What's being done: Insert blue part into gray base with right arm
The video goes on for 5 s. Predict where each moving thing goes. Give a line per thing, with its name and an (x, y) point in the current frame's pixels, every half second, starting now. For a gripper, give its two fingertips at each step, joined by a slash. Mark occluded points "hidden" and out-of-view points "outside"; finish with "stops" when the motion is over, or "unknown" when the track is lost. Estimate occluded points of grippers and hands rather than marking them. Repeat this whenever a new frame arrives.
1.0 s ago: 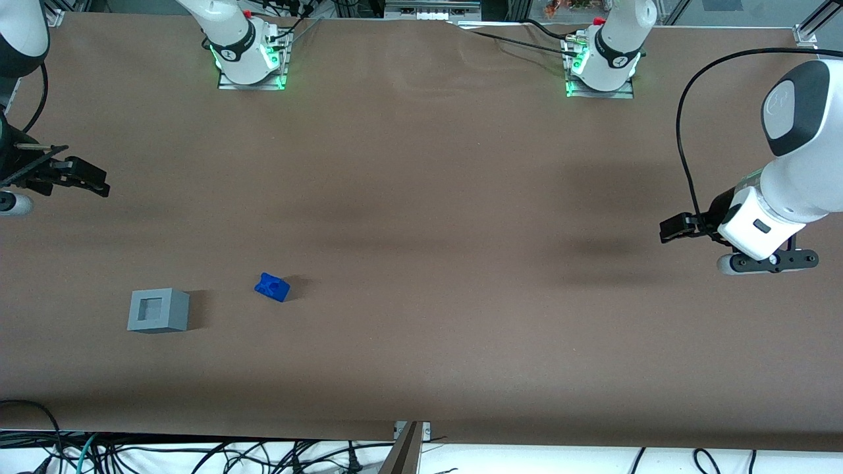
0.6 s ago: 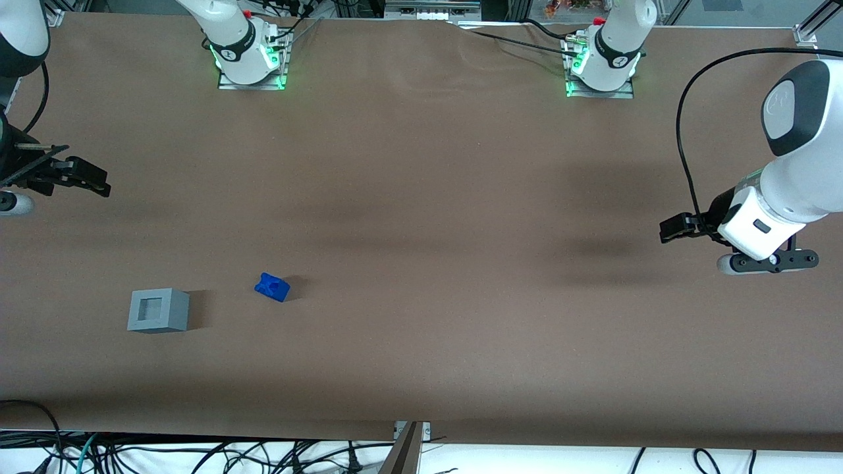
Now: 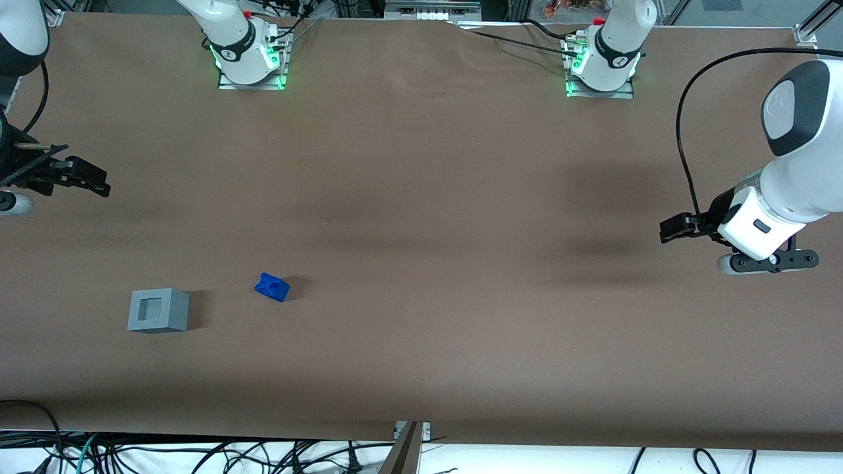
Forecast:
blue part: (273, 287) (273, 287) (273, 287) (273, 287) (273, 287) (273, 287) (273, 287) (273, 287) (273, 287) (269, 288) (221, 297)
gripper: (54, 192)/(106, 193) (54, 192)/(105, 193) (54, 192)/(105, 193) (56, 193)/(108, 193) (76, 206)/(125, 203) (141, 244)/(181, 253) (213, 274)/(247, 289) (246, 277)/(278, 292) (251, 281)/(282, 296) (259, 290)/(276, 298) (203, 300)/(223, 303)

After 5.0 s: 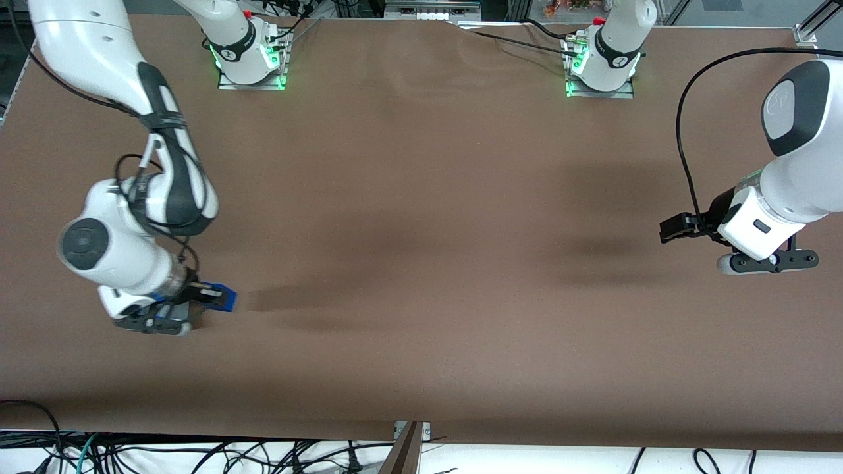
blue part: (219, 298) (162, 292) (152, 295) (141, 298) (140, 301) stops
gripper: (199, 300)/(219, 303) (142, 297)/(164, 297) (131, 297)/(153, 294) (122, 301)/(144, 299) (122, 309)/(144, 306) (121, 309)/(143, 307) (122, 310)/(143, 308) (130, 312)/(150, 310) (120, 316)/(159, 312) (90, 308)/(135, 302) (35, 244)/(88, 236)

